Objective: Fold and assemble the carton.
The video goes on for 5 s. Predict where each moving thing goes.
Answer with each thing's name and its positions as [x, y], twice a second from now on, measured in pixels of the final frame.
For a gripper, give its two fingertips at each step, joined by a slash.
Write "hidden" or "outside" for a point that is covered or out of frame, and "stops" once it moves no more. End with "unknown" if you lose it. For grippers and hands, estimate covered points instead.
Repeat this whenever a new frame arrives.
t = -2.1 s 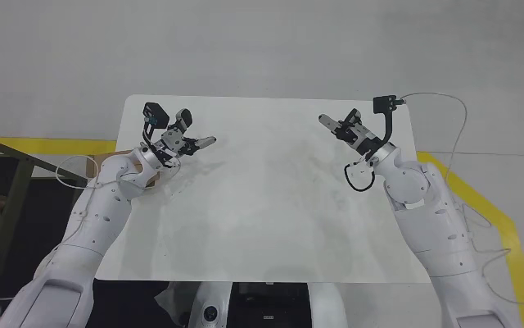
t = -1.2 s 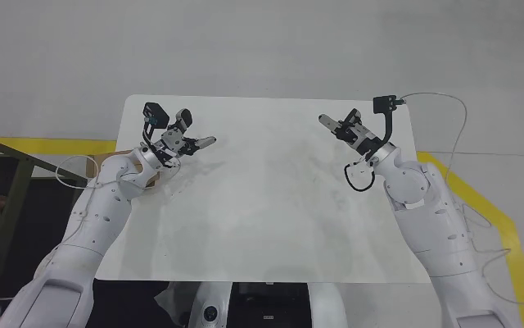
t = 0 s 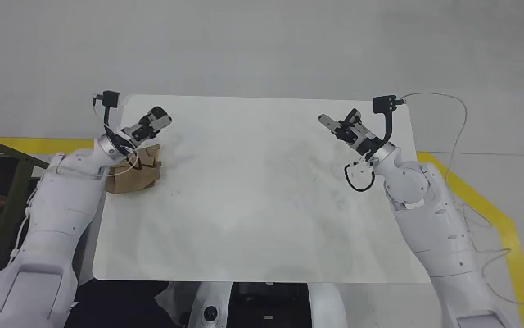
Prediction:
brown cardboard carton: [128, 168] [128, 168] [128, 168] [128, 168] [128, 168] [128, 168] [128, 168] [128, 168] [130, 167] [132, 152] [152, 135]
robot's left gripper: [166, 113]/[170, 119] [120, 118]/[123, 111] [91, 125]/[94, 112] [91, 125]/[94, 112] [89, 133]/[94, 117] [66, 150]/[76, 131] [77, 169]/[94, 151] [83, 172]/[100, 151] [97, 163]/[101, 156] [92, 140]/[92, 140] [102, 112]/[102, 112]

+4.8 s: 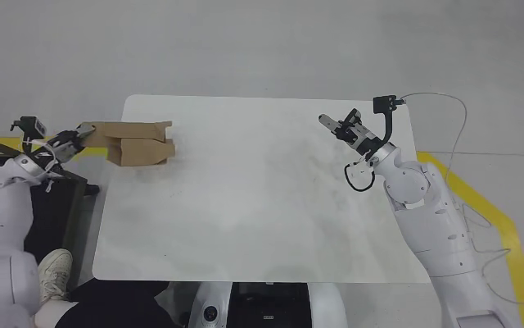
brown cardboard carton: [133, 141] [173, 129] [205, 129] [222, 153] [239, 177] [244, 189] [249, 200] [255, 213] [259, 220] [263, 224] [260, 226]
robot's left gripper: [95, 126]/[95, 126] [123, 96]/[122, 96] [186, 100]/[186, 100] [221, 133]/[221, 132] [218, 139]/[218, 139] [218, 139]/[218, 139] [225, 147]/[225, 147] [243, 170]/[243, 170] [250, 173]/[250, 173] [254, 176]/[254, 176] [254, 179]/[254, 179]
robot's right gripper: [319, 119]/[343, 113] [319, 119]/[343, 113] [319, 119]/[343, 113] [319, 119]/[343, 113] [319, 119]/[343, 113] [319, 119]/[343, 113] [311, 128]/[333, 122] [296, 164]/[306, 159] [290, 181]/[290, 176] [275, 207]/[278, 199] [264, 215]/[266, 210]

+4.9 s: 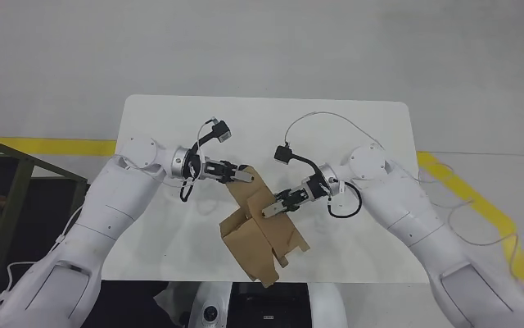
brown cardboard carton: [260, 227] [260, 222] [260, 209] [265, 169] [270, 152] [275, 134] [271, 126] [270, 126] [269, 126] [271, 137] [270, 153]
robot's left gripper: [254, 179]/[254, 179] [252, 178]/[252, 178] [242, 170]/[238, 163] [235, 161]/[232, 150] [239, 166]/[237, 155] [237, 158]/[230, 139] [238, 148]/[225, 125] [242, 144]/[234, 124] [243, 134]/[243, 133] [242, 138]/[242, 138] [237, 154]/[237, 154]
robot's right gripper: [265, 214]/[268, 209] [261, 216]/[261, 216] [267, 202]/[267, 202] [274, 160]/[274, 160] [276, 147]/[276, 147] [285, 132]/[285, 132] [282, 125]/[282, 125] [278, 126]/[278, 126] [279, 124]/[279, 124] [293, 120]/[290, 129] [313, 145]/[309, 150]

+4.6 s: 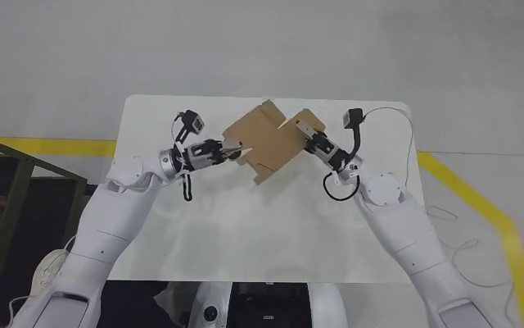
brown cardboard carton: [272, 140] [269, 157] [266, 173] [264, 185] [264, 187] [264, 187] [268, 180] [268, 177] [268, 174] [264, 174] [260, 175]
robot's left gripper: [242, 144]/[242, 144] [235, 157]/[235, 157] [233, 178]/[233, 178] [237, 180]/[237, 179] [237, 181]/[237, 181] [236, 181]/[236, 181] [236, 177]/[233, 172] [228, 173]/[214, 159] [230, 169]/[213, 156] [233, 165]/[220, 152] [233, 161]/[221, 146]
robot's right gripper: [299, 123]/[296, 133] [314, 154]/[309, 157] [309, 175]/[304, 175] [294, 190]/[291, 188] [291, 193]/[289, 190] [290, 193]/[289, 191] [293, 190]/[293, 190] [294, 186]/[294, 186] [294, 182]/[294, 182] [289, 182]/[289, 182] [286, 184]/[286, 184]

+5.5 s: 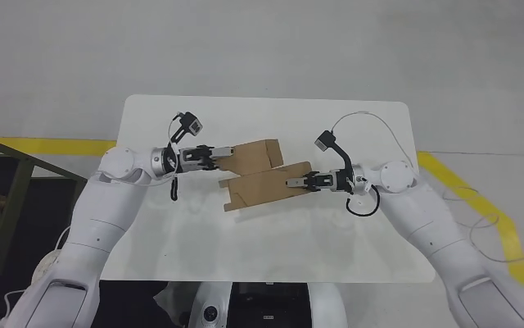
brown cardboard carton: [260, 174] [260, 173] [261, 172] [260, 169] [254, 175] [251, 181] [252, 183] stops
robot's left gripper: [236, 158]/[233, 151] [235, 157]/[235, 153] [235, 161]/[236, 158] [236, 158]/[236, 158] [236, 162]/[236, 162] [238, 169]/[238, 169] stops
robot's right gripper: [286, 183]/[286, 183] [285, 182]/[285, 182] [285, 181]/[285, 181] [285, 179]/[285, 179] [311, 152]/[307, 154] [298, 169]/[283, 170] [288, 170]/[272, 173] [287, 173]/[270, 174] [282, 172]/[266, 177] [271, 171]/[258, 179] [265, 171]/[259, 175]

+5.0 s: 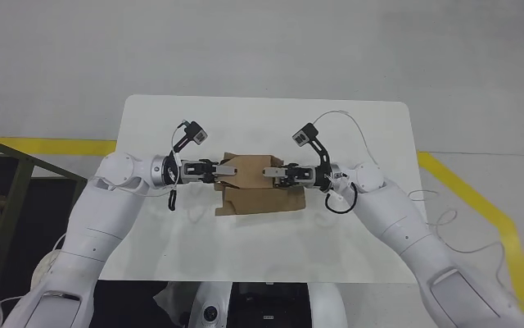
brown cardboard carton: [255, 184] [257, 183] [258, 184] [259, 184] [257, 185] [255, 186] [254, 186] [257, 182] [254, 188] [246, 197] [242, 202]
robot's left gripper: [238, 172]/[238, 171] [239, 173]/[239, 173] [240, 174]/[240, 173] [238, 177]/[233, 171] [236, 175]/[222, 168] [242, 175]/[235, 171] [244, 174]/[246, 175] [232, 172]/[228, 170] [229, 170]/[226, 164] [230, 166]/[229, 161] [232, 166]/[231, 163]
robot's right gripper: [265, 171]/[259, 175] [262, 174]/[258, 177] [259, 177]/[259, 177] [259, 178]/[259, 178] [257, 179]/[257, 179] [253, 180]/[253, 180] [251, 182]/[251, 182] [257, 176]/[257, 176] [254, 184]/[254, 184] [245, 196]/[245, 196] [241, 199]/[241, 199]

